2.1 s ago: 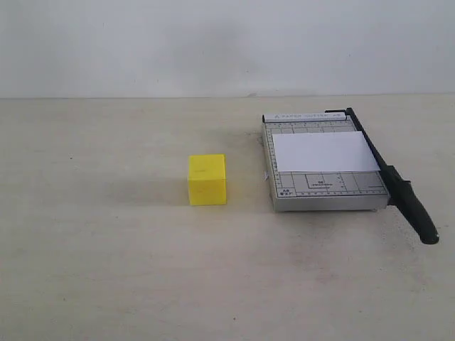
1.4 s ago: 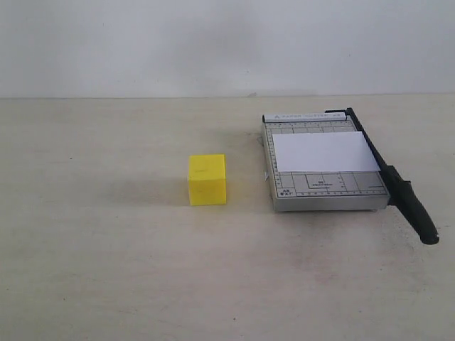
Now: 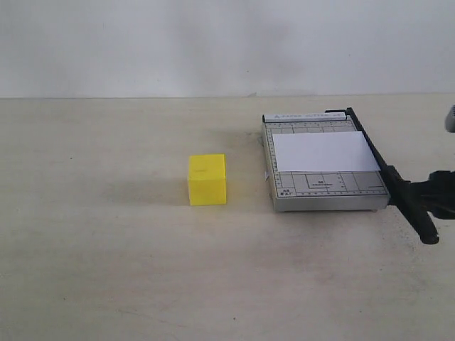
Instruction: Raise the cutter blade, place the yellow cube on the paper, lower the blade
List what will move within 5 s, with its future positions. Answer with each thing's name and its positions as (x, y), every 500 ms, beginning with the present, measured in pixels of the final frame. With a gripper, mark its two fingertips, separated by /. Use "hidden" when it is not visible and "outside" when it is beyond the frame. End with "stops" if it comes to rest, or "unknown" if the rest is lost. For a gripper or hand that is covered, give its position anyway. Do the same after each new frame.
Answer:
black cutter blade with handle: (393, 179) (393, 179) (393, 179) (396, 166) (402, 145) (407, 123) (409, 114) stops
robot's right gripper: (437, 183)/outside (408, 185)/(447, 181) (416, 194)/(434, 193) (422, 174)/(439, 173) (448, 85)/outside (446, 72)/outside outside outside outside outside outside

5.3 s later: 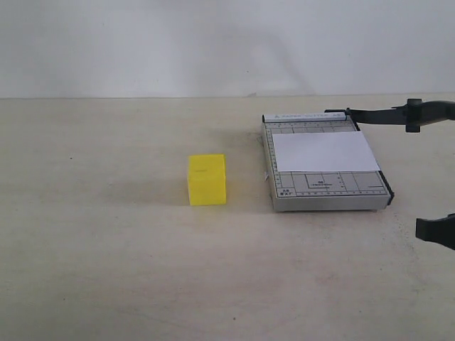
white paper sheet: (325, 151) (325, 151) (325, 151) (331, 152) (347, 154) (356, 155) stops
robot's left gripper: outside (234, 118)/(237, 119) (295, 135)/(298, 135) (305, 153)/(307, 154) (325, 156)/(327, 157) (339, 142)/(342, 143) (307, 85)/(309, 85) (180, 134)/(182, 134) (85, 108)/(89, 108) (142, 160)/(171, 157) (171, 147)/(229, 135)

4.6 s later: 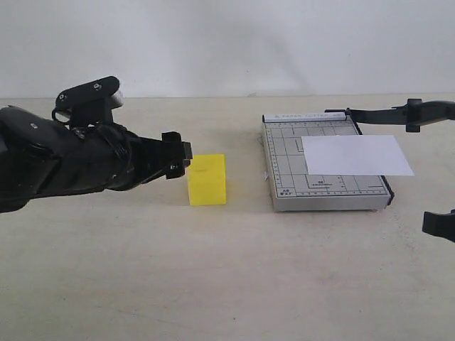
yellow cube: (207, 179) (207, 179) (207, 179) (208, 180) (209, 180) (213, 183) stops
robot's left gripper: (134, 168)/(188, 158) (177, 142)/(235, 132) (190, 163)/(244, 155) (191, 163)/(245, 166) (196, 162)/(240, 168) (198, 132)/(245, 135) (216, 132)/(258, 129) (146, 162)/(150, 158) (8, 46)/(11, 44) (154, 85)/(157, 85) (219, 142)/(222, 141)

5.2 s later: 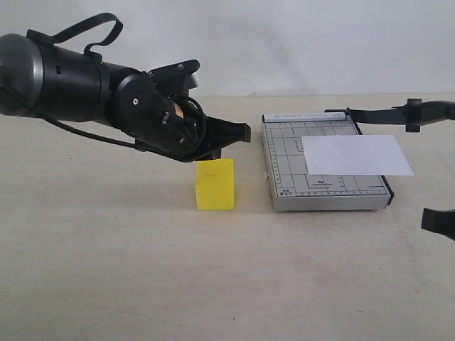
yellow cube: (215, 184) (215, 184) (215, 184) (215, 184) (212, 184) (214, 179) (254, 134) (299, 95) (335, 106) (349, 124) (343, 142)
robot's left gripper: (216, 153)/(219, 153) (196, 144)/(250, 139) (191, 168)/(247, 164) (188, 193)/(243, 188) (194, 195)/(233, 191) (196, 187)/(233, 185) (196, 114)/(233, 119) (282, 99)/(312, 119) (314, 111)/(338, 133) (334, 112)/(352, 140) (330, 134)/(345, 162)

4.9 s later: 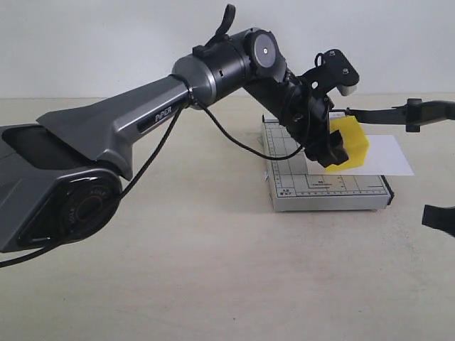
robot's left gripper: (330, 132)/(345, 160) (332, 124)/(347, 152) (333, 126)/(349, 155) (333, 111)/(355, 146) (303, 47)/(306, 49) (243, 14)/(246, 16) outside outside stops

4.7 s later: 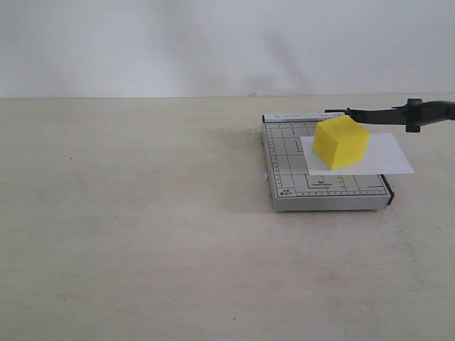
black cutter blade with handle: (409, 114) (409, 114) (409, 114) (409, 113) (408, 121) (407, 140) (401, 159) (393, 179) stops
robot's right gripper: outside outside outside outside (454, 88)/outside (445, 113)/outside (423, 186)/(440, 188) (415, 205)/(431, 208) (403, 204)/(434, 210) (427, 166)/outside outside

